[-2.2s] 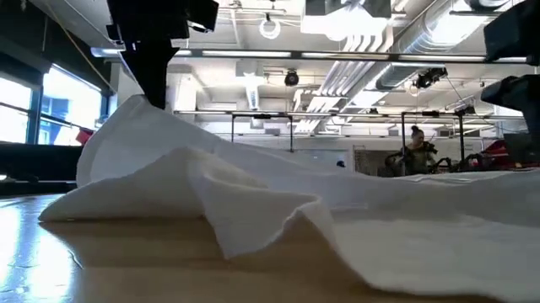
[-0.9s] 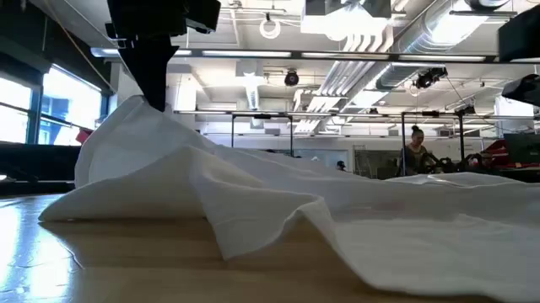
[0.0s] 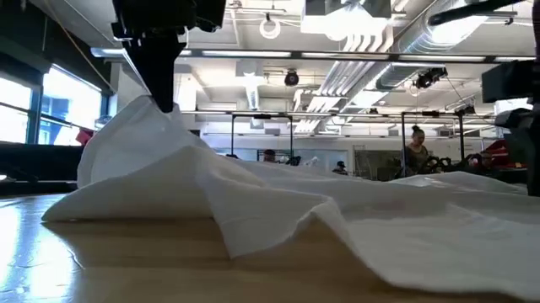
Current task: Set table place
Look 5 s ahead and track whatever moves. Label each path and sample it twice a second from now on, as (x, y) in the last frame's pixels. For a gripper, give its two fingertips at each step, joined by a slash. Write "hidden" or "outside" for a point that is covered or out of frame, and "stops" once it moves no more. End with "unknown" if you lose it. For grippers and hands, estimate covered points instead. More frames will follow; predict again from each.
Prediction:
white cloth napkin: (319, 203) (320, 199) (303, 167) (290, 128) (294, 71) (296, 79) (299, 174) (283, 147) (281, 155) (297, 183) (300, 162)
left gripper: (169, 113)/(164, 109) (178, 95)/(172, 91) outside outside outside outside (202, 64)/(196, 62) (187, 28)/(180, 26) (198, 77)/(193, 74) (204, 92)/(200, 90) (200, 94)/(196, 92)
right gripper: (537, 197)/(538, 194) (523, 177)/(525, 173) (469, 88)/(473, 85) (447, 48)/(451, 45) outside outside (440, 103)/(445, 101) (441, 84)/(446, 82) (423, 104)/(427, 102) (424, 119)/(428, 117) (450, 92)/(456, 90)

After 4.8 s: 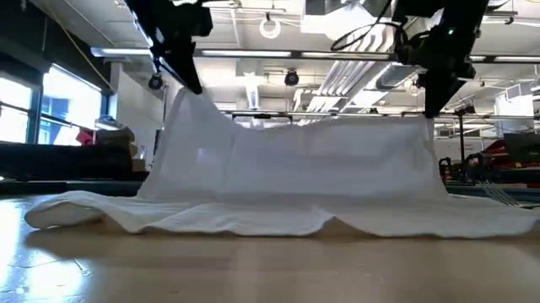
white cloth napkin: (297, 181) (304, 135) (262, 156) (290, 175) (302, 167) (294, 182) (283, 192) (287, 207) (287, 207) (296, 211) (309, 210)
left gripper: (200, 94)/(196, 92) outside (189, 67)/(183, 65) (193, 93)/(188, 90) (138, 79)/(132, 76) (92, 104)/(95, 101) (57, 118)/(69, 114) (4, 91)/(27, 91) (108, 192)/(125, 189) (120, 179)/(128, 176) (161, 150)/(150, 151)
right gripper: (427, 119)/(431, 116) (484, 52)/(493, 50) (422, 92)/(426, 89) (427, 122)/(432, 119) (491, 125)/(496, 123) outside outside outside (466, 189)/(474, 185) (506, 198)/(518, 196) (490, 182)/(501, 180)

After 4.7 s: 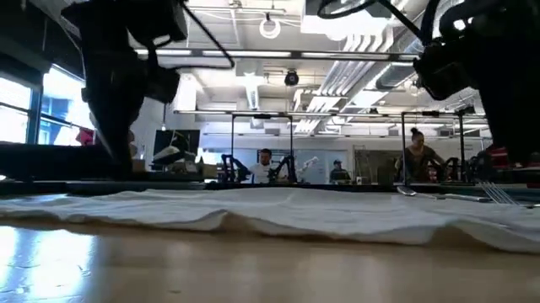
white cloth napkin: (300, 213) (315, 208) (331, 202) (339, 196) (341, 188) (336, 186) (325, 190) (324, 180) (317, 153) (311, 127) (319, 89)
left gripper: (125, 173)/(130, 171) (184, 135)/(163, 139) (244, 97)/(195, 106) (295, 79)/(249, 88) (341, 74)/(318, 79) (365, 75)/(357, 76) (356, 79)/(354, 75) (350, 64)/(347, 59) (326, 45)/(323, 41) (302, 27)/(299, 23) (289, 3)/(286, 0)
right gripper: (521, 202)/(535, 200) (468, 169)/(479, 167) (415, 137)/(422, 134) (387, 111)/(394, 107) (376, 89)/(385, 85) (387, 84)/(396, 80) (426, 123)/(433, 118) (430, 174)/(441, 182) (399, 111)/(408, 114) (368, 48)/(374, 46) (356, 3)/(360, 0)

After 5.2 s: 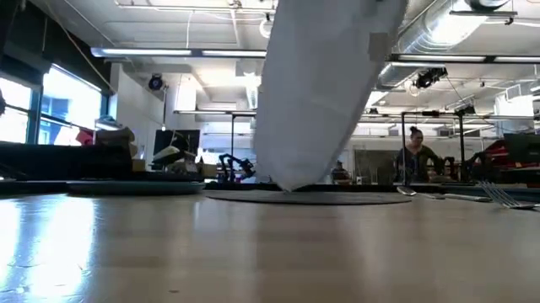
white cloth napkin: (321, 76) (370, 93) (347, 94) (324, 96) (312, 100) (345, 116) (377, 131) (379, 139) (384, 179) (397, 236) (397, 236)
left gripper: outside outside outside outside outside outside outside outside (287, 12)/(281, 21) (333, 72)/(327, 91) (335, 184)/(323, 188)

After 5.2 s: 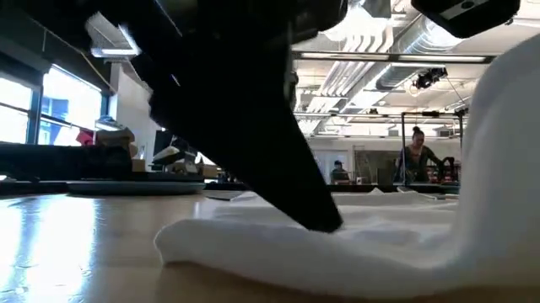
white cloth napkin: (397, 236) (398, 236) (401, 239) (398, 238) (401, 240) (397, 242) (365, 209) (333, 175) (349, 187) (372, 191) (380, 191)
left gripper: (336, 229)/(321, 227) (319, 208)/(299, 217) (332, 232)/(312, 229) (283, 175)/(268, 181) (320, 233)/(300, 230) (283, 126)/(271, 132) (248, 76)/(240, 79) (214, 26)/(208, 26) (234, 55)/(229, 54) (245, 96)/(238, 99) (259, 136)/(250, 143)
right gripper: outside outside outside outside outside outside outside (321, 114)/(326, 111) (381, 163)/(387, 160) (429, 188)/(437, 186) (422, 181)/(427, 178)

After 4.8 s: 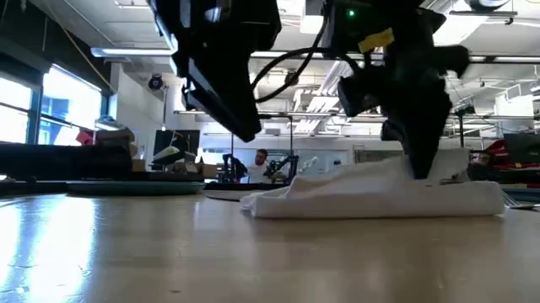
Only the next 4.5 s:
white cloth napkin: (380, 190) (380, 192) (381, 193) (381, 194) (385, 197) (388, 199) (385, 199) (381, 199) (371, 194) (347, 183)
left gripper: (256, 134)/(247, 141) (265, 138)/(254, 146) (274, 142)/(261, 150) (283, 146)/(268, 154) (297, 169)/(283, 174) (310, 192)/(299, 194) (310, 191)/(292, 194) (307, 196)/(290, 199) (303, 173)/(297, 173) (271, 140)/(264, 140)
right gripper: (418, 179)/(424, 177) (426, 183)/(432, 181) (434, 187)/(440, 185) (442, 190)/(449, 189) (451, 192)/(458, 191) (459, 194)/(467, 193) (453, 194)/(461, 193) (445, 194)/(453, 193) (435, 191)/(441, 189) (399, 164)/(405, 161)

